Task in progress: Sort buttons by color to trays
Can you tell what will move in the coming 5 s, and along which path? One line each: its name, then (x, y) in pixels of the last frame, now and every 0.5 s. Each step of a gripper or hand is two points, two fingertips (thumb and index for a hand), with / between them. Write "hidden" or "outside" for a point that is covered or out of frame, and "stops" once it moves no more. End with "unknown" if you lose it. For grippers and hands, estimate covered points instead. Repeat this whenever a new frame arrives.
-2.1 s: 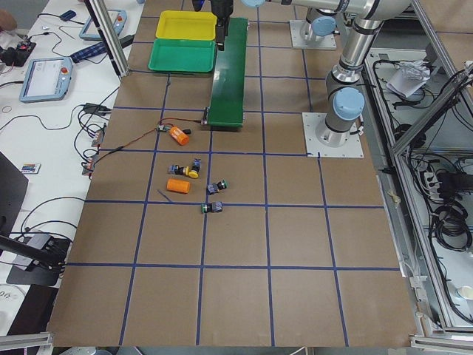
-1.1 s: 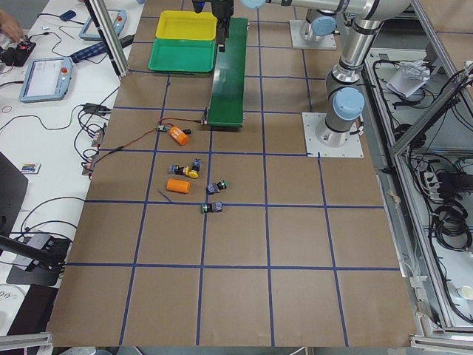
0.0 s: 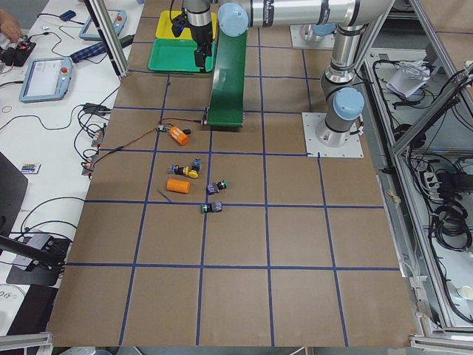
orange cylinder with white print: (179, 136) (179, 136) (179, 136) (179, 136) (179, 136) (182, 129) (192, 114) (207, 101) (220, 102) (227, 102) (230, 102)
human hand: (14, 41)/(21, 39) (12, 42)/(19, 41) (10, 43)/(17, 42) (10, 43)/(16, 44) (11, 44)/(18, 45) (10, 44)/(17, 45) (12, 45)/(20, 46) (15, 46)/(24, 47) (16, 46)/(25, 48) (12, 43)/(19, 43) (4, 35)/(10, 33)
robot's left gripper: (203, 73)/(209, 58) (175, 108)/(187, 94) (170, 130)/(185, 118) (170, 140)/(186, 129) (174, 144)/(188, 133) (177, 140)/(185, 134) (184, 121)/(193, 116) (209, 103)/(219, 100) (220, 103)/(230, 101) (224, 107)/(234, 105) (221, 105)/(238, 102)

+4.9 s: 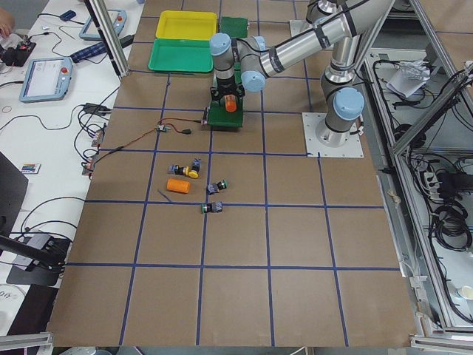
orange cylinder with white print: (230, 103) (230, 99) (230, 96) hidden hidden hidden hidden (231, 82) (231, 80) (231, 77) (232, 75)
human hand: (4, 36)/(10, 34) (4, 29)/(10, 26) (4, 21)/(10, 17) (11, 25)/(17, 21) (22, 36)/(30, 33) (27, 33)/(36, 29) (33, 29)/(42, 26) (36, 26)/(47, 23) (33, 26)/(42, 23) stops
robot's left gripper: (222, 106)/(238, 103) (221, 99)/(240, 96) (228, 92)/(247, 87) (217, 105)/(237, 98) (190, 130)/(211, 125) (176, 157)/(196, 147) (185, 162)/(204, 154) (186, 162)/(205, 157) (185, 165)/(204, 161) (187, 165)/(202, 163) (191, 165)/(198, 164)

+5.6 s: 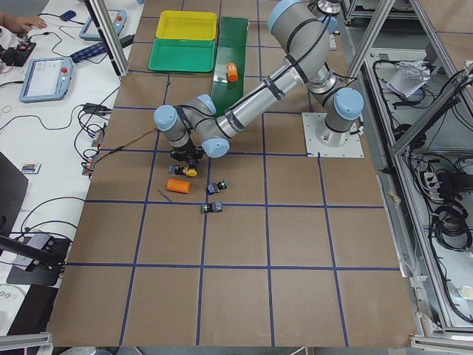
orange cylinder with white print: (232, 72) (232, 69) hidden hidden hidden hidden hidden (233, 54) (233, 53) (234, 50) (234, 48)
yellow push button: (192, 167) (199, 146) (206, 129) (214, 112) (222, 94) (225, 94) (227, 94) (229, 95) hidden hidden hidden
robot's left gripper: (191, 163)/(198, 162) (197, 143)/(204, 142) (208, 113)/(215, 111) (216, 95)/(222, 93) (219, 93)/(226, 91) (223, 93)/(229, 91) (223, 97)/(230, 96) (214, 92)/(231, 89) (197, 108)/(216, 101) (176, 141)/(191, 128) (166, 166)/(177, 151)

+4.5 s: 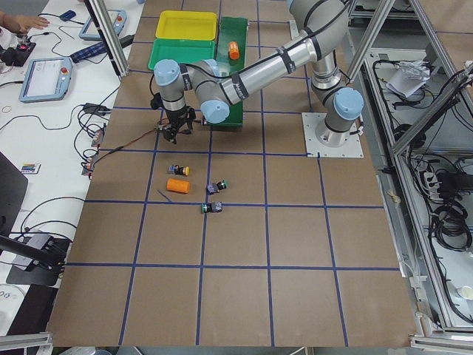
orange cylinder with white print: (234, 50) (234, 48) (234, 46) (234, 43) (234, 41) hidden hidden hidden (235, 32) stops
yellow push button: hidden hidden (229, 84) (229, 81) (230, 79) hidden hidden hidden (231, 69) (231, 67) (231, 65)
yellow push button: (179, 170) (179, 170) (179, 170) (180, 166) (181, 163) (199, 139) (218, 113) (229, 99) (227, 101) (227, 98) (228, 97)
robot's left gripper: (176, 143)/(190, 129) (166, 167)/(176, 152) (169, 173)/(177, 156) (172, 176)/(178, 162) (175, 167)/(178, 161) (197, 123)/(202, 118) (226, 100)/(232, 97) (224, 97)/(231, 97) (220, 97)/(233, 96) (208, 121)/(227, 114) (208, 146)/(229, 142)
robot's right gripper: outside outside outside outside outside outside outside outside outside (228, 2)/outside (227, 16)/(229, 5)

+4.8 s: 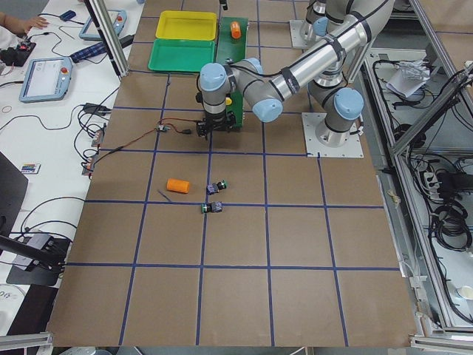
orange cylinder with white print: (235, 30) (236, 28) (236, 26) (236, 25) (236, 23) (236, 22) (236, 20) (236, 19) hidden hidden hidden
yellow push button: (231, 66) (231, 63) (232, 61) (232, 59) (232, 56) (232, 54) (233, 52) (233, 50) (233, 48) (234, 46) (234, 44)
yellow push button: (228, 97) hidden hidden (228, 89) (228, 86) (228, 84) (229, 81) (229, 79) (229, 77) (229, 75) (229, 72)
robot's left gripper: (207, 139)/(227, 132) (210, 159)/(231, 157) (206, 176)/(227, 178) (209, 185)/(230, 188) (207, 181)/(227, 184) stops
robot's right gripper: (227, 11)/(229, 1) (229, 23)/(231, 13) (233, 28)/(233, 18) (237, 26)/(230, 18) (238, 27)/(226, 21) (240, 31)/(225, 27) (240, 31)/(225, 30) (241, 32)/(227, 32) stops

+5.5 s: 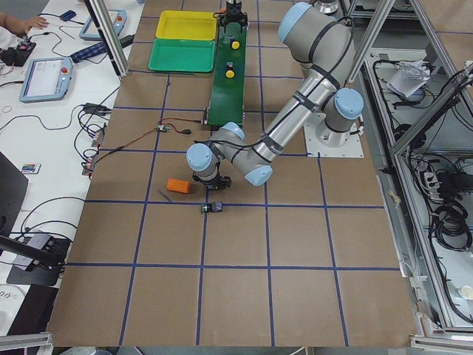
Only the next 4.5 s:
yellow push button: (234, 42) (234, 39) (234, 37) (234, 34) (232, 30) (222, 21) (213, 13) (208, 11) (206, 15) (207, 21)
yellow push button: (230, 70) (230, 68) hidden hidden hidden hidden hidden hidden hidden (231, 49)
green push button: (214, 184) (214, 175) (215, 151) (216, 126) (217, 104) (220, 102) (224, 100) (225, 99) hidden hidden
robot's left gripper: (207, 183)/(225, 186) (208, 175)/(226, 176) (204, 157)/(222, 151) (206, 130)/(219, 118) (215, 108)/(222, 95) (217, 103)/(222, 90) (223, 104)/(226, 90) (219, 104)/(223, 88) (201, 124)/(207, 107) (171, 155)/(182, 138)
robot's right gripper: (241, 34)/(226, 34) (241, 34)/(226, 34) (240, 34)/(226, 34) (240, 34)/(227, 35) (237, 35)/(230, 35) (230, 31)/(225, 31) (215, 16)/(210, 16) (210, 14)/(205, 14) stops

